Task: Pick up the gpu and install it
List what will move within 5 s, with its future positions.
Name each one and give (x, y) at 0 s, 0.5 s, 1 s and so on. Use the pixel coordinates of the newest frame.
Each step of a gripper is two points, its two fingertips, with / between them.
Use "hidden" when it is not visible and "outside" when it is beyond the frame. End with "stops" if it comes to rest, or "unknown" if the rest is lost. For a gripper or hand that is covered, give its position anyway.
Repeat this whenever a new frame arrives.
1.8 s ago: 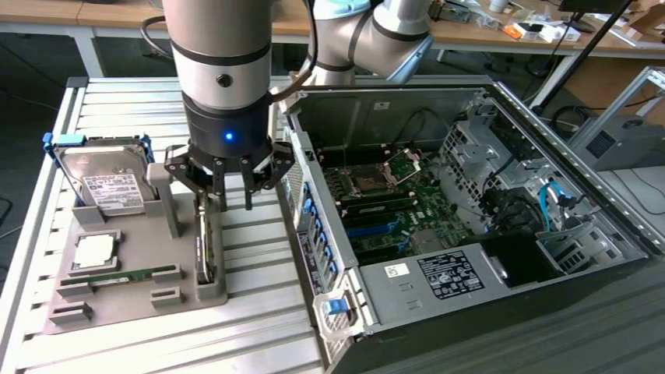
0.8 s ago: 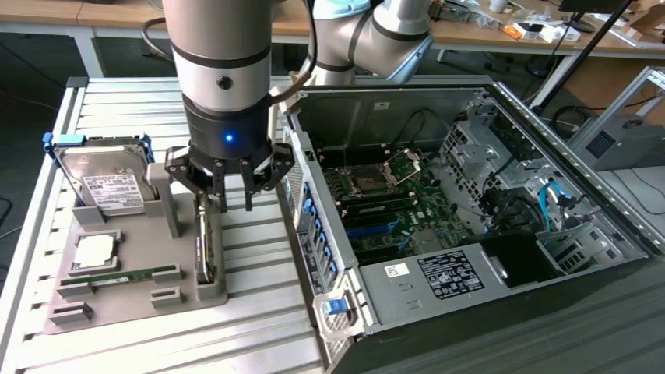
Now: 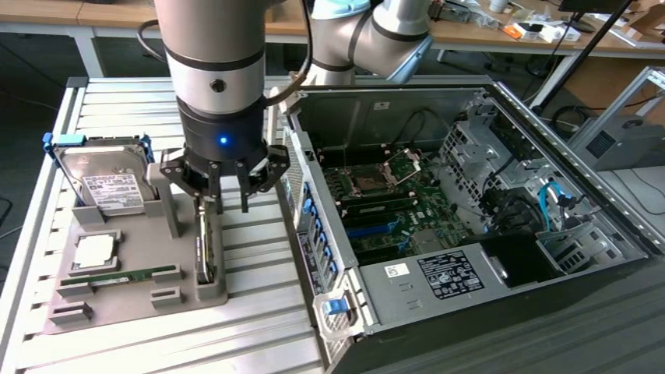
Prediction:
gripper: (241, 207)/(220, 208) (235, 208)/(213, 209) (230, 210)/(209, 212) (229, 213)/(207, 215) (229, 218)/(207, 220) (230, 232)/(209, 234) (237, 239)/(203, 242) (241, 238)/(198, 242) (237, 233)/(194, 237) (232, 227)/(190, 230) (224, 224)/(182, 227)

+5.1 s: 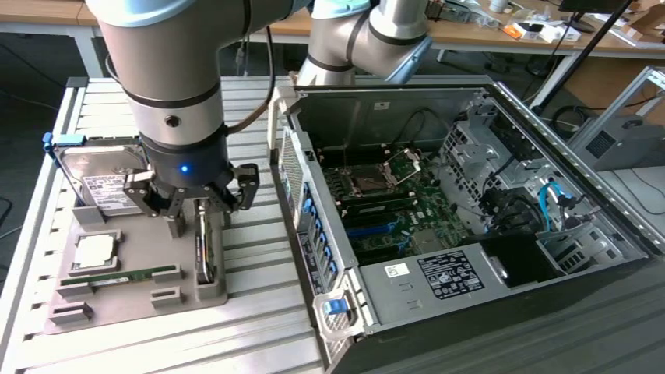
gripper: (224, 223)/(182, 227) (223, 221)/(183, 224) (222, 218)/(182, 221) (220, 220)/(181, 223) (220, 222)/(181, 225) (221, 223)/(182, 226) (221, 223)/(182, 226) (213, 225)/(190, 227) stops

